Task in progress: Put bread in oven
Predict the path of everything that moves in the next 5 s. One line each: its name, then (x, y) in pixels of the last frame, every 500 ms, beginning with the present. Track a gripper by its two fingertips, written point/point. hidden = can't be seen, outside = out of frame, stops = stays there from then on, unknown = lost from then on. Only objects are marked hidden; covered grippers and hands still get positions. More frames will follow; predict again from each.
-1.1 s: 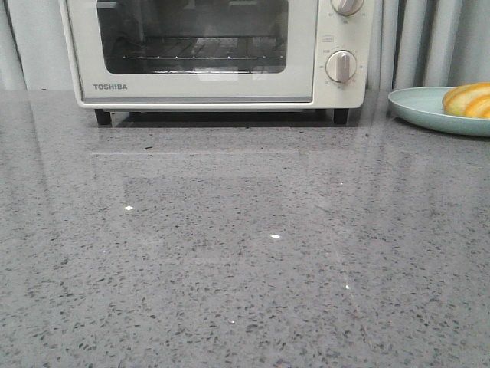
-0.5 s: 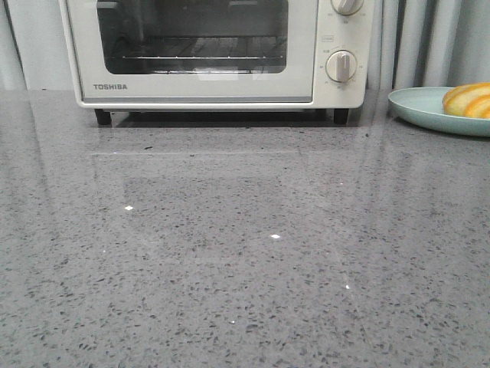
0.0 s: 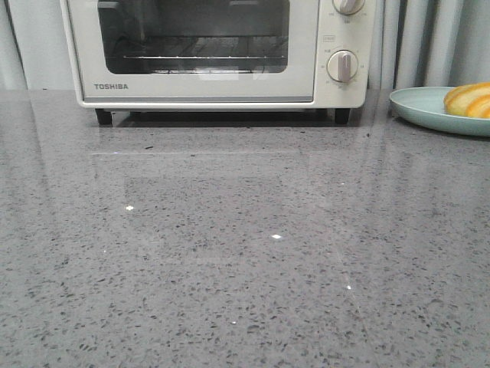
toaster oven glass door: (194, 46) (194, 46) (194, 46) (194, 46) (194, 46) (192, 45) (187, 73) (183, 121) (182, 130) stops
golden croissant bread: (473, 100) (473, 100) (473, 100) (473, 100) (473, 100) (473, 100) (473, 100) (473, 100) (473, 100) (475, 89) (479, 44)

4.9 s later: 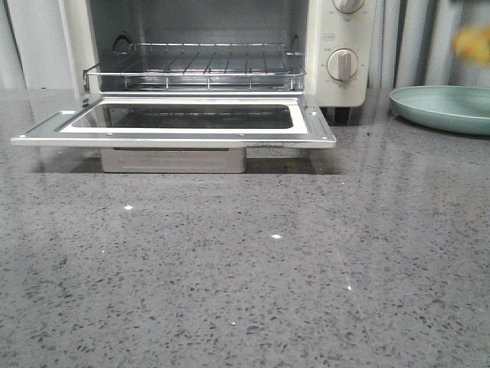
golden croissant bread: (479, 44) hidden (195, 19) (199, 35) (199, 46) stops
right gripper: outside outside (216, 24)/(194, 15) (214, 48)/(190, 35) (207, 65)/(191, 46) outside outside outside outside outside outside

